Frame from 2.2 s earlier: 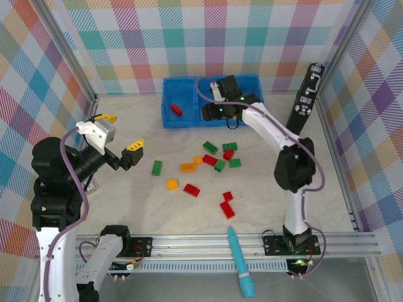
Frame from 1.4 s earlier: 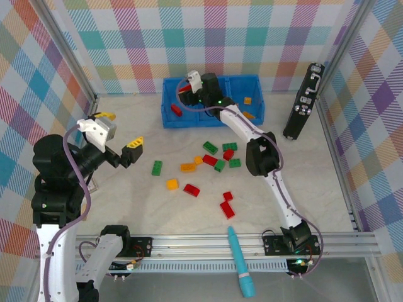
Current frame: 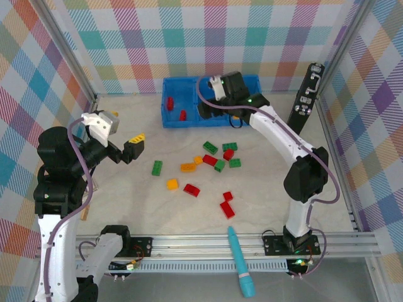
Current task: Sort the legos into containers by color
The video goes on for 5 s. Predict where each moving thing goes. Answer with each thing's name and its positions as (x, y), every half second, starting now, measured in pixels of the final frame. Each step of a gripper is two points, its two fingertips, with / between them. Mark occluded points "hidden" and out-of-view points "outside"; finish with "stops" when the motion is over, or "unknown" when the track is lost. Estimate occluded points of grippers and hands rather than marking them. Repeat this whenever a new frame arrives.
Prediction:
small red brick: (229, 154) (229, 154) (229, 154) (228, 155) (228, 156) (229, 159) (220, 138) (205, 101) hidden hidden (188, 113)
robot's right gripper: (203, 109)/(220, 102) (219, 134)/(235, 138) (223, 144)/(237, 149) (225, 150)/(234, 153) (225, 151)/(236, 154) (226, 156)/(233, 157) (222, 131)/(228, 132) (200, 96)/(206, 95) (187, 87)/(191, 85) (176, 104)/(182, 98) (185, 101)/(194, 94)

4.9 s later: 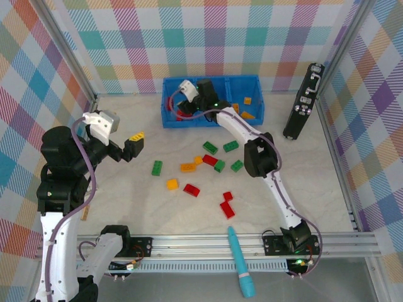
long green brick: (230, 146) (230, 146) (230, 146) (232, 146) (234, 146) (235, 145) (237, 146) (236, 142) (227, 130) (219, 118) (213, 111)
robot's right gripper: (180, 104)/(187, 96) (222, 112)/(237, 114) (225, 133)/(237, 142) (229, 134)/(241, 144) (232, 135)/(245, 144) (228, 138)/(247, 145) (229, 143)/(246, 149) (234, 144)/(245, 147) (223, 109)/(234, 107) (209, 102)/(219, 98) (207, 101)/(222, 92)

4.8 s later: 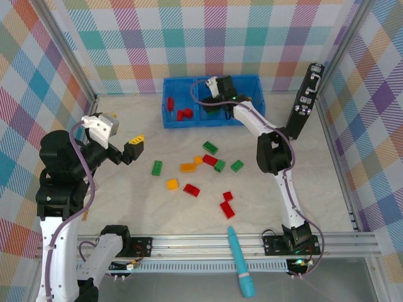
long green brick: (213, 111) hidden hidden hidden hidden hidden (222, 115) stops
long green brick: (210, 148) (210, 148) (210, 148) (210, 148) (211, 147) (213, 138) hidden hidden (211, 104) stops
robot's right gripper: (206, 103)/(221, 95) (204, 105)/(218, 96) (205, 136)/(217, 127) (204, 148)/(214, 141) (206, 149)/(214, 143) (209, 144)/(214, 140) (209, 100)/(215, 96) (207, 106)/(215, 100) (221, 106)/(231, 103) (238, 156)/(248, 161) (235, 161)/(245, 171)

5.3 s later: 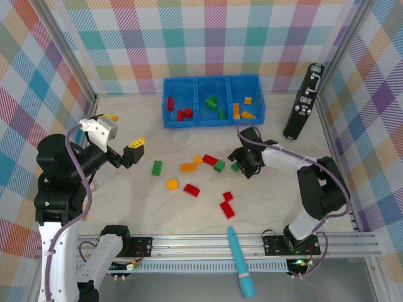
medium green brick: (237, 165) (238, 167) (240, 159) (237, 130) (212, 93) (208, 109) stops
robot's right gripper: (232, 161)/(243, 172) (233, 164)/(241, 172) (236, 166)/(241, 171) (238, 123)/(244, 126) (211, 98)/(217, 95) (208, 102)/(216, 96) (214, 129)/(226, 119) (213, 165)/(226, 151) (213, 174)/(225, 160) (219, 169)/(224, 163) (220, 119)/(227, 115)

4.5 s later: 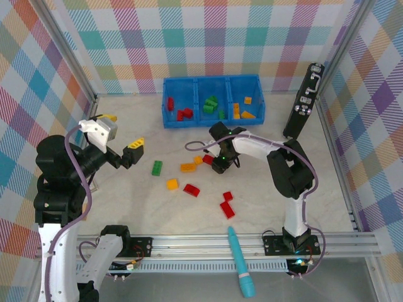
long red brick: (210, 160) (209, 159) (209, 159) (209, 159) (209, 159) hidden (209, 159) (209, 159) (210, 155) (201, 111) (189, 99)
robot's right gripper: (219, 170)/(224, 163) (220, 120)/(227, 116) (211, 111)/(218, 107) (208, 107)/(217, 102) (207, 109)/(217, 104) (209, 153)/(219, 142) (208, 167)/(217, 154) (209, 166)/(215, 156) (212, 162)/(215, 157) (206, 118)/(210, 114) (188, 102)/(193, 98)

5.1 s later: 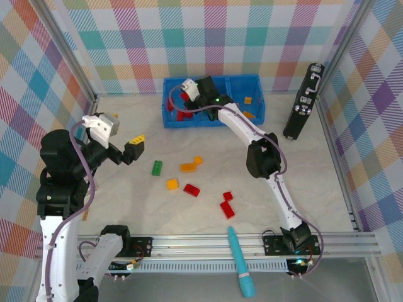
long red brick: (187, 99) (179, 107) (171, 115) stops
robot's left gripper: (117, 116)/(143, 134) (119, 116)/(143, 133) (118, 116)/(143, 133) (113, 117)/(140, 135) (107, 117)/(136, 134) (112, 106)/(139, 119) (93, 111)/(121, 112) (104, 110)/(128, 107) (124, 129)/(143, 123) (165, 158)/(186, 155) (196, 192)/(218, 187)
robot's right gripper: (187, 104)/(191, 100) (179, 111)/(184, 104) (183, 116)/(192, 107) (221, 154)/(236, 152) (218, 186)/(236, 186) (221, 196)/(234, 195) (222, 181)/(228, 179) (181, 103)/(186, 99) (178, 106)/(184, 100) (179, 113)/(193, 98) (230, 107)/(254, 89)

